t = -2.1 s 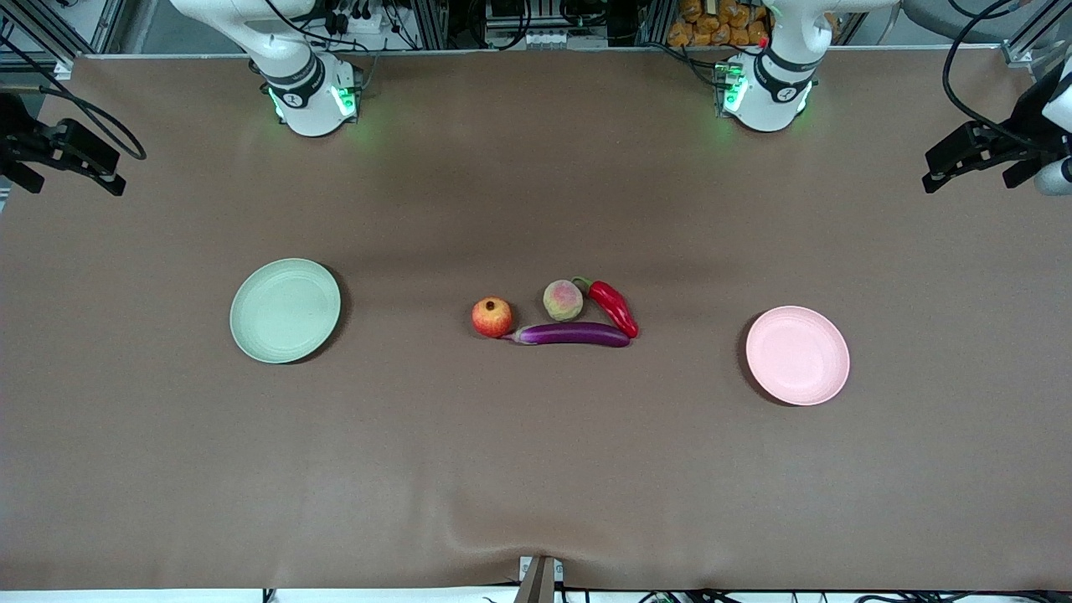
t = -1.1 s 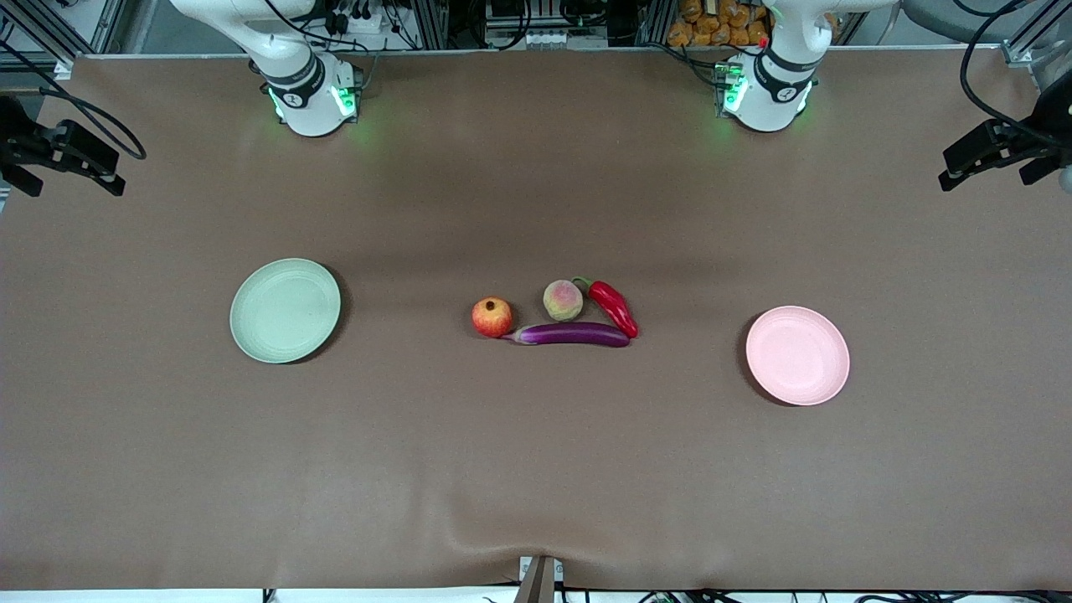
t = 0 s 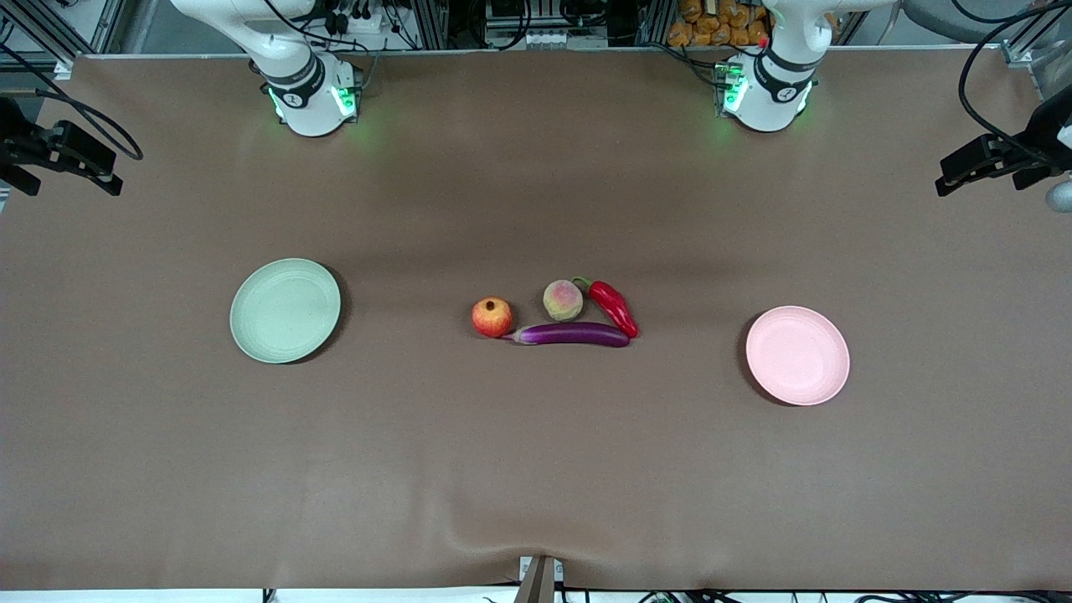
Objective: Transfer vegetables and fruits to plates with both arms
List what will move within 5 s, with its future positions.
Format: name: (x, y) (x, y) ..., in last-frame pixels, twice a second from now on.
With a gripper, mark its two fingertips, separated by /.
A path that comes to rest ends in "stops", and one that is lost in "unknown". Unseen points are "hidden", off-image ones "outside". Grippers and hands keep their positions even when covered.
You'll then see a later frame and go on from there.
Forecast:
purple eggplant: (569, 335) (569, 335) (569, 335) (569, 335) (569, 335) (569, 335) (569, 335) (570, 335) (593, 340) (616, 344) (669, 340)
robot's left gripper: (941, 191)/(1011, 184) (901, 207)/(966, 196) (795, 255)/(852, 238) (702, 279)/(748, 254) (638, 311)/(667, 275) (601, 335)/(619, 294) (588, 348)/(602, 308) (584, 346)/(594, 316) (599, 366)/(604, 348) (602, 370)/(609, 352) (702, 356)/(715, 340)
robot's right gripper: (42, 189)/(118, 189) (42, 189)/(118, 189) (43, 188)/(119, 188) (45, 186)/(120, 185) (45, 186)/(120, 185) (45, 185)/(121, 185) (45, 185)/(120, 184) (46, 184)/(121, 183) (46, 184)/(121, 183) (59, 197)/(132, 197) (107, 262)/(174, 260)

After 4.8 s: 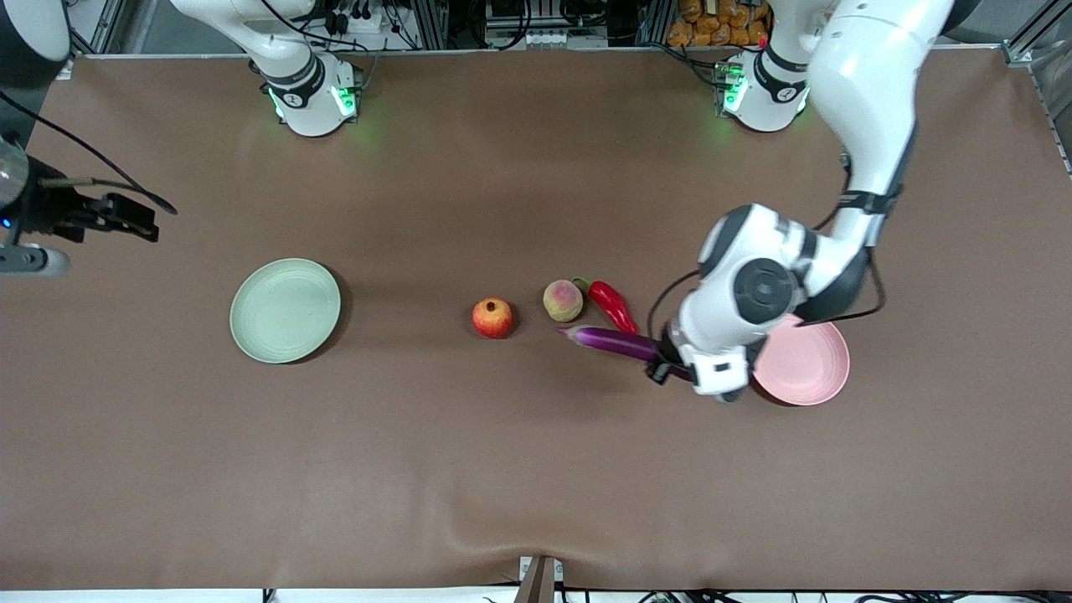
purple eggplant: (628, 347) (719, 331) (795, 323) (827, 332) (830, 338) (828, 337) (824, 338) (818, 337) stops
red pomegranate: (492, 317) (492, 317) (492, 317) (492, 317) (492, 317) (492, 317) (496, 317) (462, 314) (345, 307) (286, 294) (294, 291)
robot's left gripper: (655, 365)/(666, 347) (736, 353)/(750, 339) (817, 344)/(833, 334) (837, 353)/(853, 346) (841, 359)/(857, 352) (838, 357)/(852, 350) (834, 359)/(848, 352) (828, 359)/(842, 352) (818, 362)/(846, 348) (801, 366)/(833, 348) (781, 363)/(813, 340)
robot's right gripper: (87, 237)/(156, 236) (152, 287)/(215, 292) (315, 302)/(360, 327) (416, 316)/(453, 343) (457, 318)/(493, 343) (467, 309)/(501, 334) (478, 311)/(504, 331) (450, 306)/(478, 327) (314, 309)/(348, 326) (260, 292)/(294, 303) (275, 288)/(306, 298)

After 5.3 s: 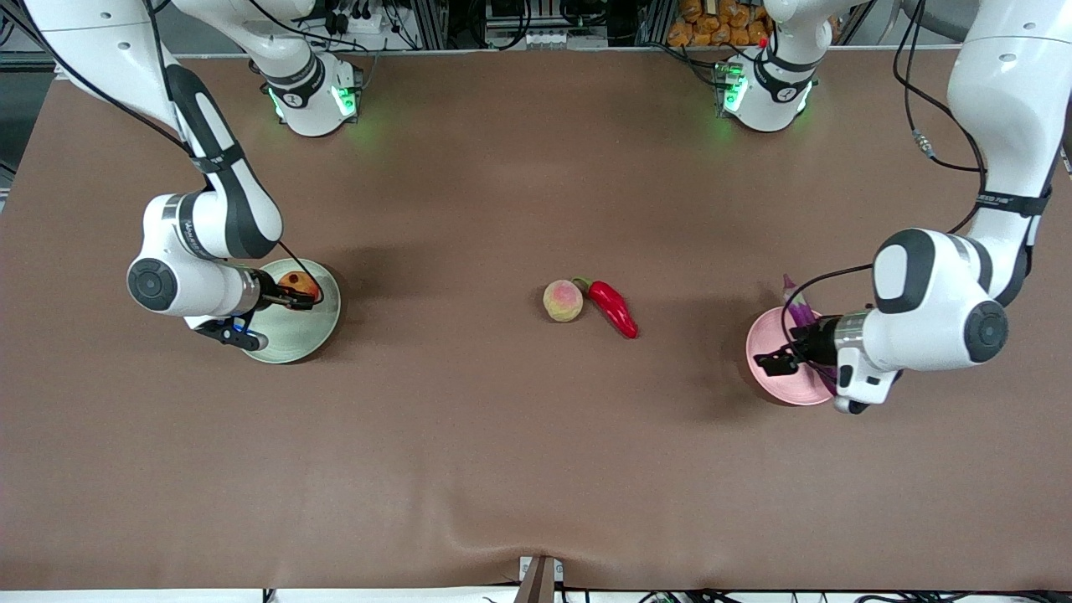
red chili pepper: (611, 307) (611, 307) (611, 307) (611, 307) (611, 307) (613, 306) (652, 310) (725, 322) (751, 335) (776, 347) (788, 348)
robot's left gripper: (759, 361)/(791, 335) (681, 346)/(712, 314) (631, 344)/(648, 302) (605, 327)/(618, 286) (612, 321)/(625, 284) (611, 320)/(620, 293) (640, 315)/(647, 302) (743, 338)/(753, 327) (795, 352)/(807, 342) (791, 354)/(809, 341) (798, 366)/(836, 338)
robot's right gripper: (272, 287)/(308, 298) (254, 289)/(296, 302) (227, 300)/(273, 314) (238, 300)/(284, 316) (272, 293)/(313, 316) (345, 275)/(380, 309) (404, 264)/(436, 302) (494, 271)/(522, 308) (538, 283)/(560, 318) (546, 285)/(565, 320) (550, 295)/(567, 325)

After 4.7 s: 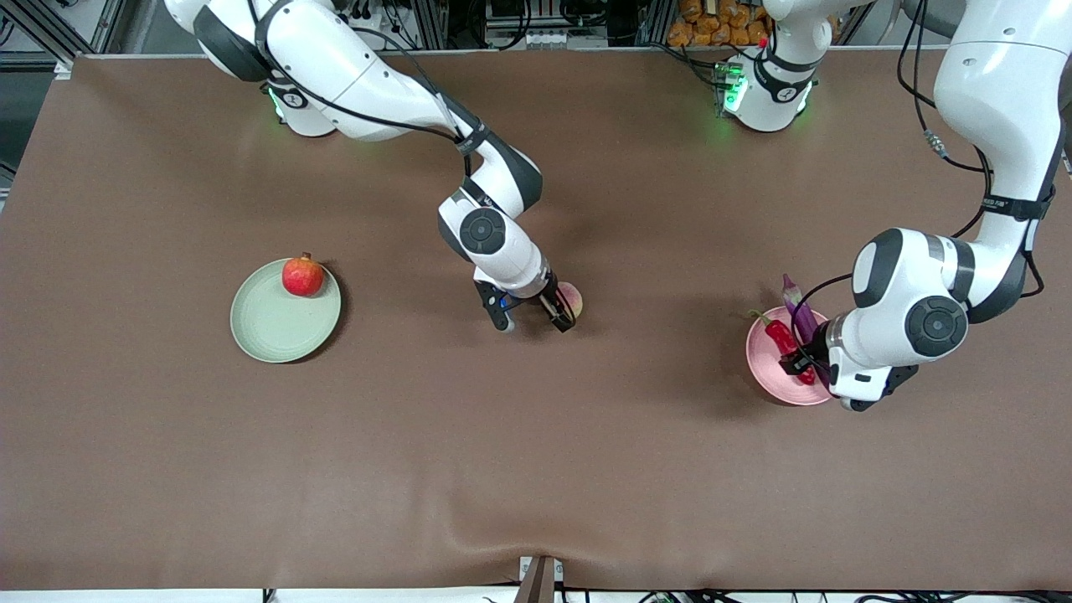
pink-green peach: (563, 301) (545, 314) (394, 318) (291, 308) (267, 317) stops
robot's left gripper: (787, 359)/(816, 339) (818, 365)/(860, 337) (869, 334)/(922, 306) (923, 262)/(992, 242) (957, 248)/(1028, 237) (988, 201)/(1057, 193) (975, 201)/(1042, 193) (933, 213)/(1004, 207) (914, 215)/(984, 211) (906, 212)/(977, 208) (930, 195)/(1005, 190)
robot's right gripper: (548, 289)/(568, 322) (533, 302)/(551, 334) (370, 307)/(401, 336) (270, 301)/(305, 319) (246, 313)/(279, 328) (250, 318)/(282, 331) (220, 330)/(260, 347) (149, 339)/(201, 356) (108, 263)/(173, 276) (31, 175)/(109, 176) (46, 191)/(122, 189)

